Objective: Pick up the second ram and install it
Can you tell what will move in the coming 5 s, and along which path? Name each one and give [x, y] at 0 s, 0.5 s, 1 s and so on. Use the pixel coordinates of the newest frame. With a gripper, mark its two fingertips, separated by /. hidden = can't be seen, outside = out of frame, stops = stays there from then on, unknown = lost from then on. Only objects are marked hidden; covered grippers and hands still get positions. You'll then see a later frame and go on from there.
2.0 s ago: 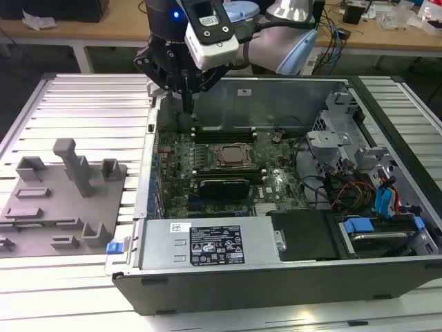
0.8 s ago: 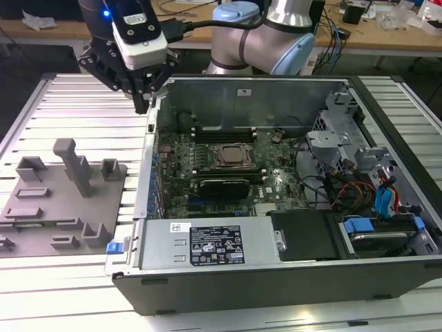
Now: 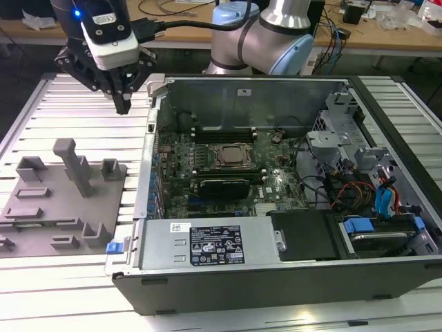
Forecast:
gripper: [123, 121]/[123, 121] [114, 121]/[113, 121] [98, 121]/[97, 121] [88, 121]/[88, 121] [81, 122]/[80, 122] [76, 123]/[76, 123] [70, 130]/[69, 130] [49, 132]/[49, 132] [25, 137]/[25, 137] [19, 143]/[18, 143] [19, 143]/[18, 143]

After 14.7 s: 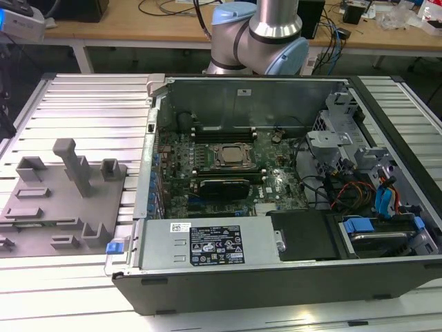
gripper: [8, 145]/[8, 145] [9, 145]/[9, 145] [10, 145]/[10, 145] [10, 145]/[10, 146] [15, 140]/[5, 151] [15, 142]/[6, 153] [17, 145]/[8, 156] [20, 150]/[11, 161] [22, 154]/[13, 164] [23, 156]/[15, 166] [25, 159]/[17, 169]

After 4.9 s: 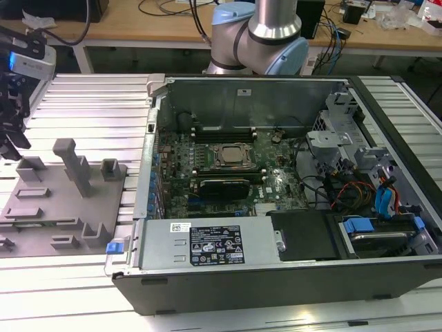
gripper: [25, 158]/[16, 168] [28, 162]/[19, 172] [30, 166]/[22, 176] [33, 170]/[25, 180] [35, 173]/[27, 183] [37, 176]/[29, 186] [39, 179]/[32, 189] [40, 181]/[33, 191] [43, 185]/[36, 195] [45, 188]/[38, 198] [46, 190]/[39, 200]

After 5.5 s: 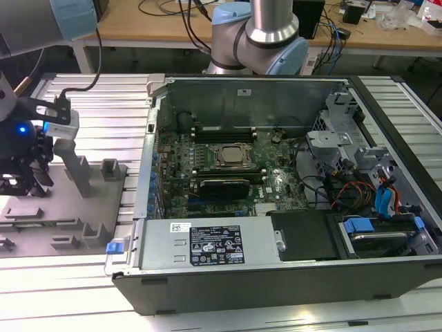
gripper: [48, 193]/[41, 203] [47, 199]/[41, 209] [45, 203]/[39, 213] [45, 204]/[39, 214] [41, 208]/[36, 219] [39, 218]/[34, 228] [41, 223]/[36, 233] [42, 230]/[40, 234] [39, 228]/[38, 230] [38, 227]/[37, 229] [36, 225]/[35, 227]

